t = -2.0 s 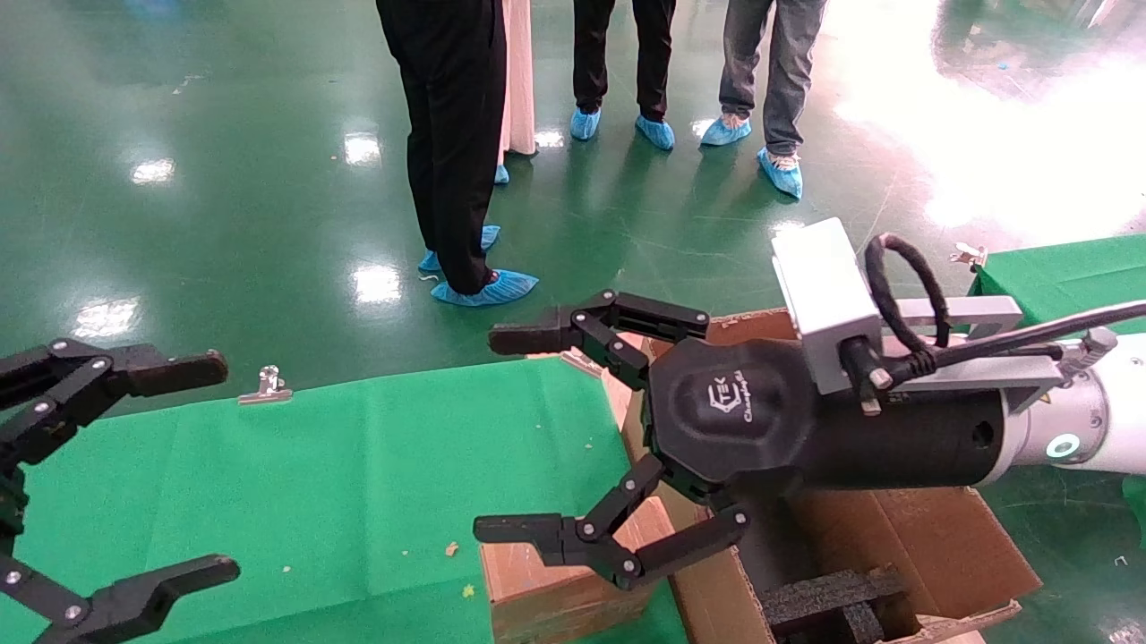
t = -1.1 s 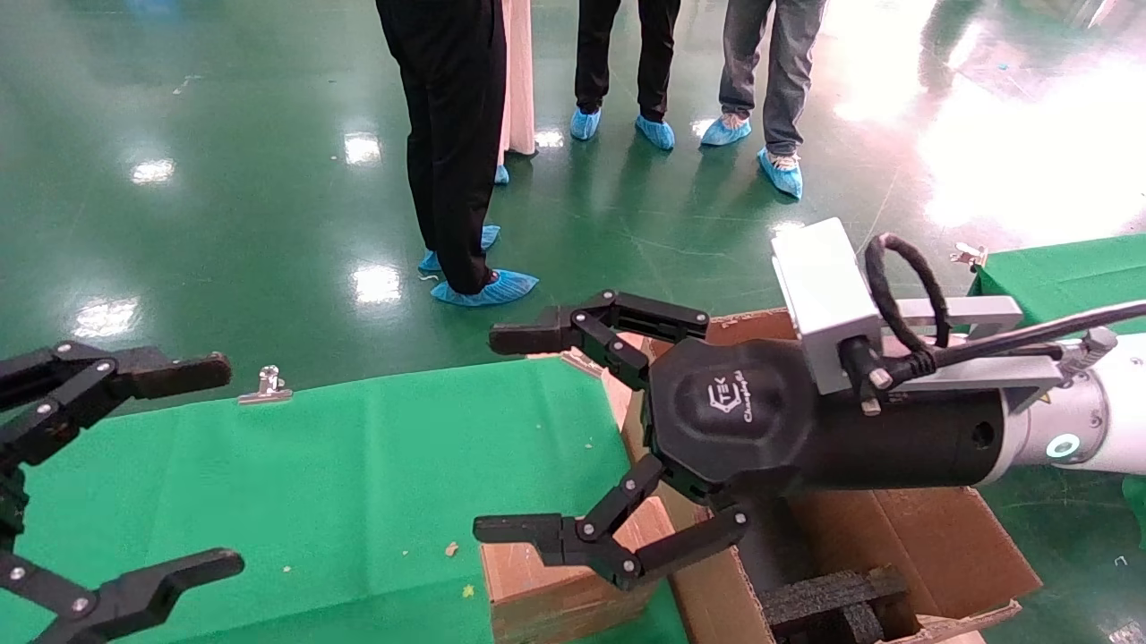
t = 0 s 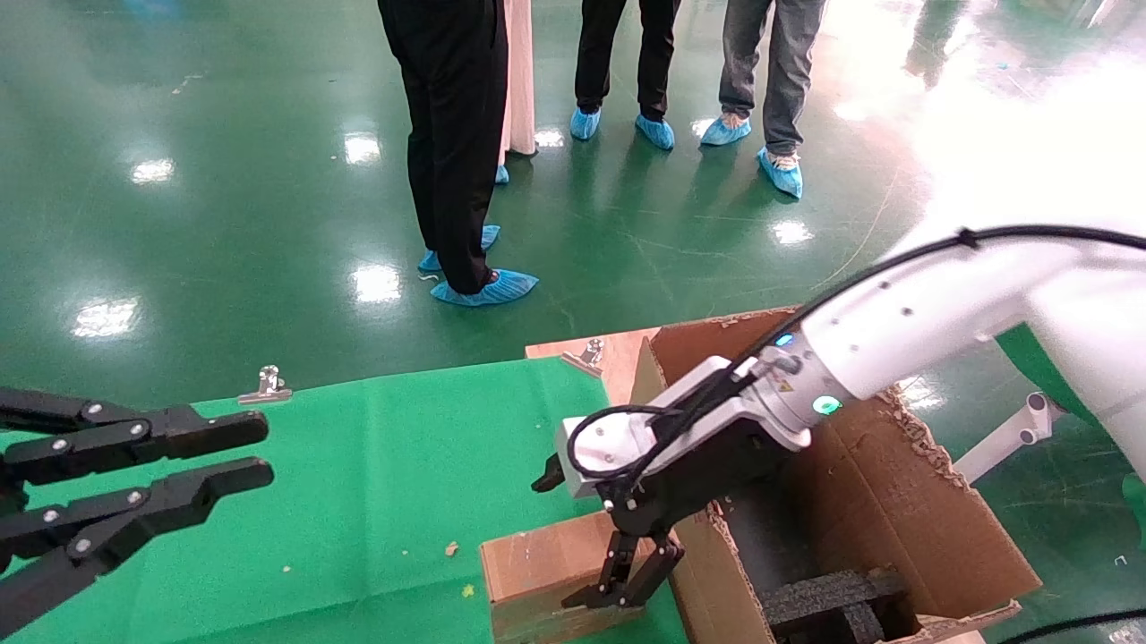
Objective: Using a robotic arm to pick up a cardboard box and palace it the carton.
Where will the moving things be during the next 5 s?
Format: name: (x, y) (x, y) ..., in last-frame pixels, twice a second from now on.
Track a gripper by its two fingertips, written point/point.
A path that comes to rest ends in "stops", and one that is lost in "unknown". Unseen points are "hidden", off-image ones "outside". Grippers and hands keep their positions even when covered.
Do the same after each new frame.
small brown cardboard box: (573, 576) (573, 576) (573, 576) (572, 575) (569, 567) (567, 533) (564, 390) (622, 295) (759, 290) (844, 356) (857, 365)
robot's left gripper: (134, 502)/(130, 455) (135, 482)/(134, 472) (135, 487)/(133, 467) (130, 515)/(125, 444) (113, 555)/(106, 419) (93, 584)/(87, 404) stops
robot's right gripper: (574, 591)/(546, 502) (604, 569)/(568, 492) (605, 565)/(568, 491) (603, 565)/(568, 496) (594, 558)/(570, 508) (584, 541)/(573, 517) (578, 410)/(572, 391) (631, 289)/(626, 270) (784, 277)/(781, 258) (867, 337)/(866, 319) (872, 350)/(874, 335)

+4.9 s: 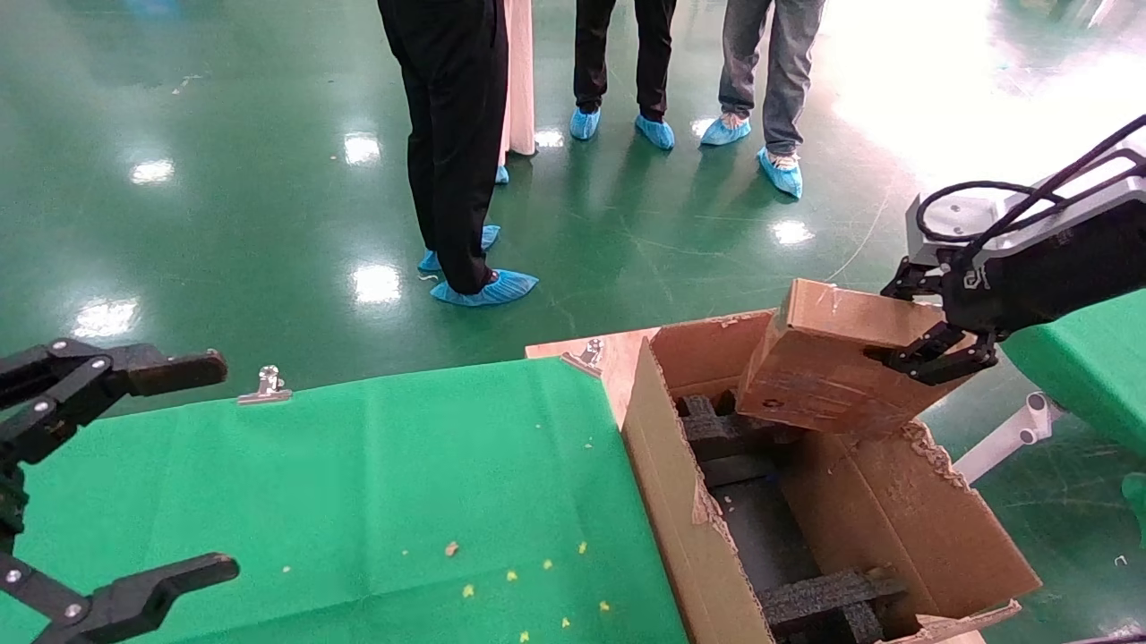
small brown cardboard box: (852, 358) (873, 394) (888, 428) (892, 440) (886, 430) (875, 448) (861, 463) (852, 479) (852, 493) (852, 500) (848, 501)
robot's right gripper: (872, 347)/(873, 331) (885, 362)/(894, 353) (894, 392)/(906, 388) (899, 400)/(912, 396) (895, 393)/(908, 389) (882, 410)/(893, 406) (860, 424)/(871, 420) (848, 455)/(858, 451) (850, 487)/(859, 483) (849, 497)/(858, 493) (846, 499)/(857, 493)

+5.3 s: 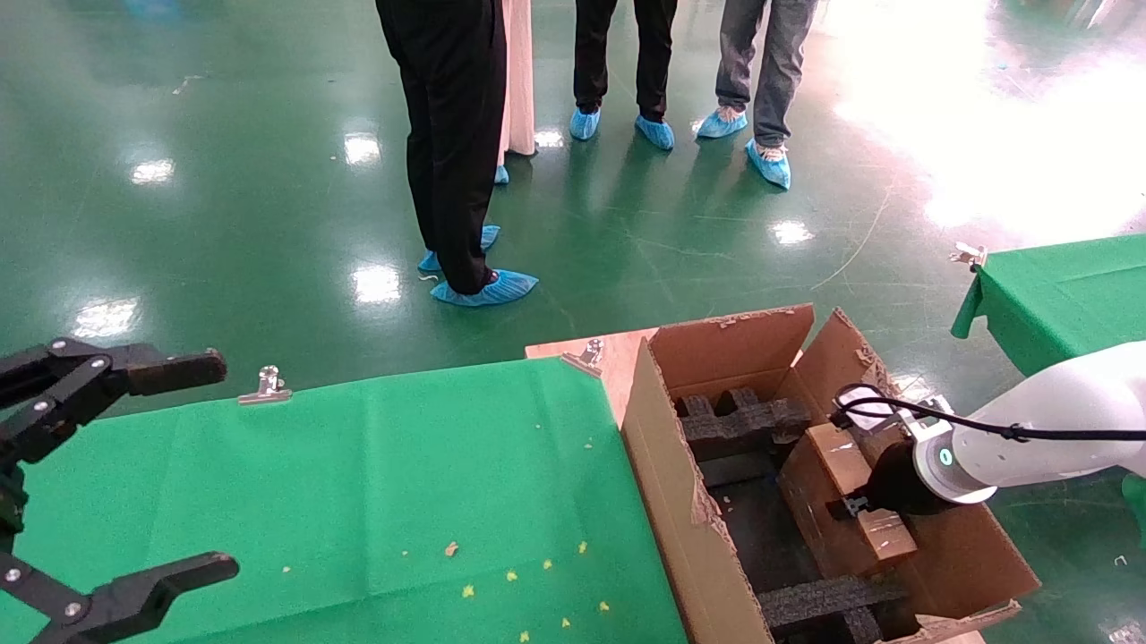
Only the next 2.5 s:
small brown cardboard box: (845, 501) (835, 505) (825, 510) stops
robot's right gripper: (842, 497)/(860, 488) (833, 487)/(871, 467) (798, 406)/(847, 376) (709, 318)/(757, 277) (654, 309)/(698, 259) (615, 342)/(656, 290)

